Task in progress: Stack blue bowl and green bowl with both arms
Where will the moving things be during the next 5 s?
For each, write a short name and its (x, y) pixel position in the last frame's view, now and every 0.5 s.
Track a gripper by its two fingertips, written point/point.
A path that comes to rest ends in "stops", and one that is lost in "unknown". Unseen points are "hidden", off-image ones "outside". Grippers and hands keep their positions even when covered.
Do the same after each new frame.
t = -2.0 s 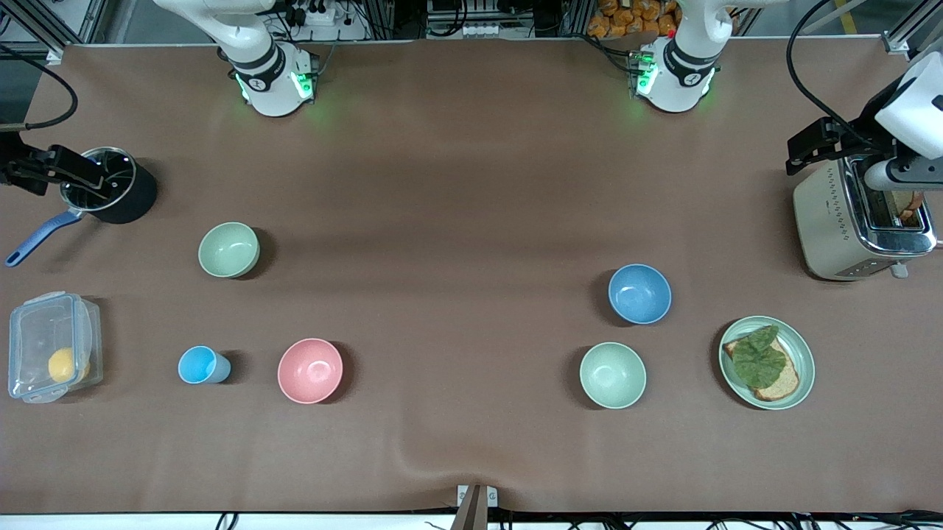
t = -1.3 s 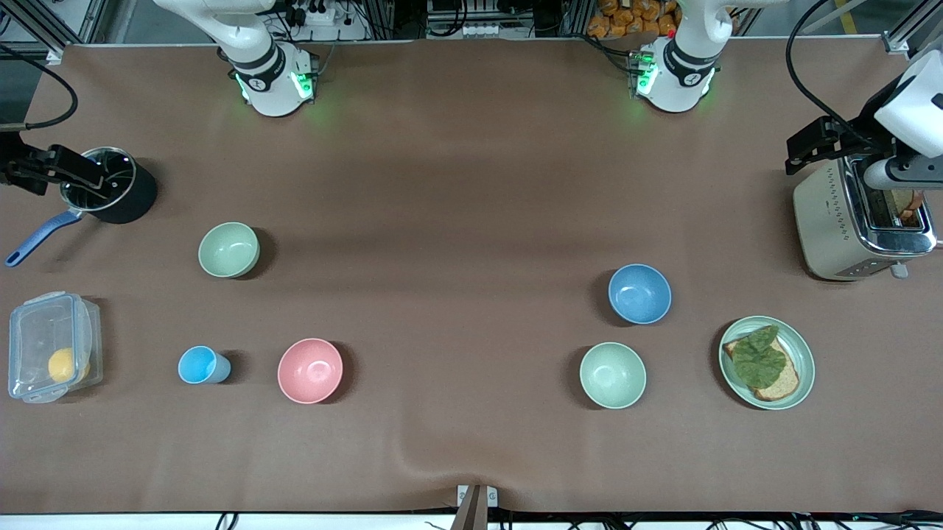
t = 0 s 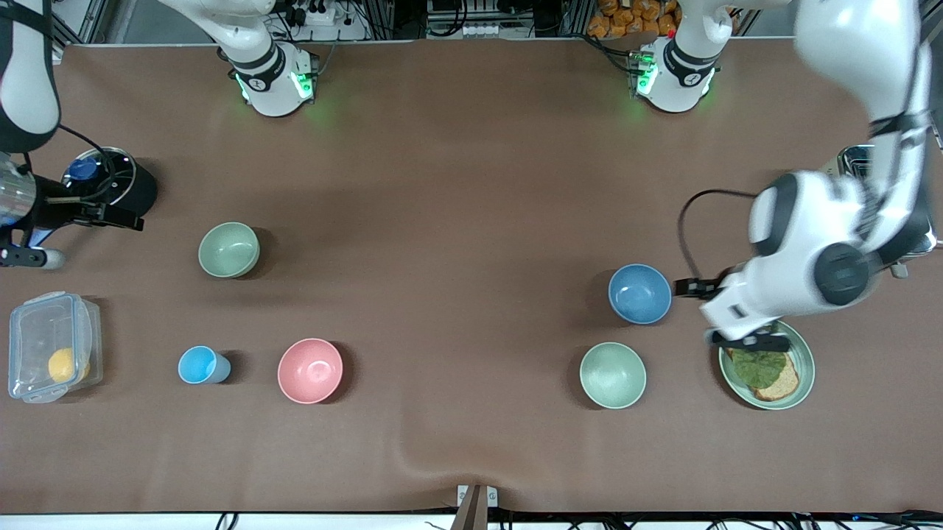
green bowl: (228, 250) (228, 250) (228, 250) (228, 250) (231, 253) (238, 256) (290, 257) (355, 253) (416, 235) (448, 227) (449, 229)
blue bowl: (639, 294) (639, 294) (639, 294) (639, 294) (637, 299) (633, 304) (626, 292) (595, 274) (526, 242) (503, 211) (498, 200)
robot's left gripper: (679, 293)/(726, 297) (647, 307)/(688, 311) (651, 316)/(692, 320) (644, 309)/(684, 314) (649, 309)/(670, 312) (660, 309)/(663, 310) (659, 300)/(661, 300) (623, 276)/(625, 276) (549, 237)/(551, 237) (529, 200)/(531, 200) (522, 189)/(525, 188)
robot's right gripper: (95, 222)/(141, 226) (132, 234)/(173, 237) (155, 244)/(193, 246) (175, 252)/(206, 254) (195, 257)/(210, 258) (212, 258)/(214, 259) (262, 257)/(264, 257) (333, 246)/(335, 247) (394, 227)/(396, 227) (427, 219)/(428, 219) (424, 216)/(440, 225)

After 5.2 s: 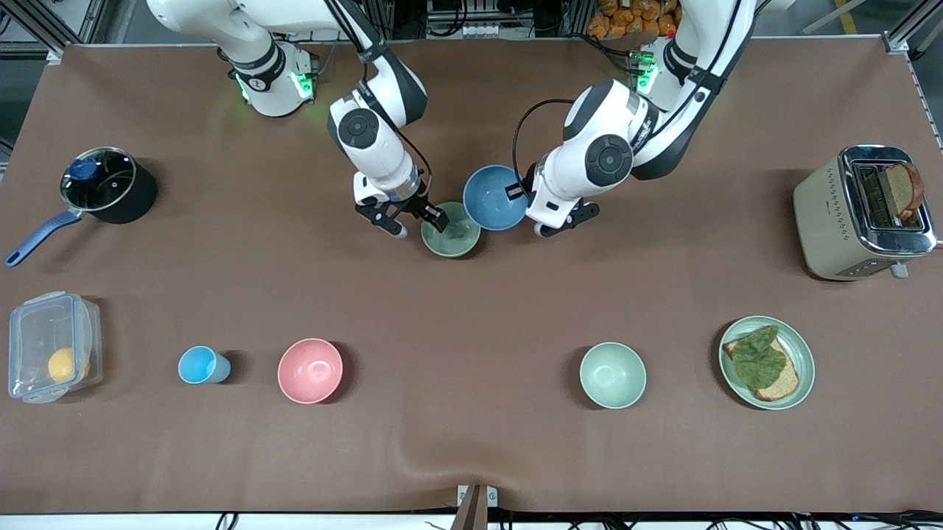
blue bowl: (497, 197) (485, 212) (469, 219) (455, 226) stops
robot's left gripper: (518, 189)/(521, 188) (504, 200)/(506, 199) (486, 208)/(488, 207) (472, 212)/(474, 211) (468, 211)/(470, 210) (466, 215)/(469, 212) (461, 224)/(483, 204) (545, 247)/(577, 217) (650, 243)/(694, 220) (705, 242)/(759, 231) (758, 225)/(820, 221)
robot's right gripper: (419, 216)/(441, 229) (382, 228)/(406, 254) (391, 233)/(405, 265) (405, 231)/(414, 265) (418, 227)/(424, 262) (418, 227)/(426, 261) (414, 230)/(424, 262) (377, 238)/(391, 270) (328, 242)/(346, 273) (273, 238)/(297, 269) (213, 237)/(242, 266)

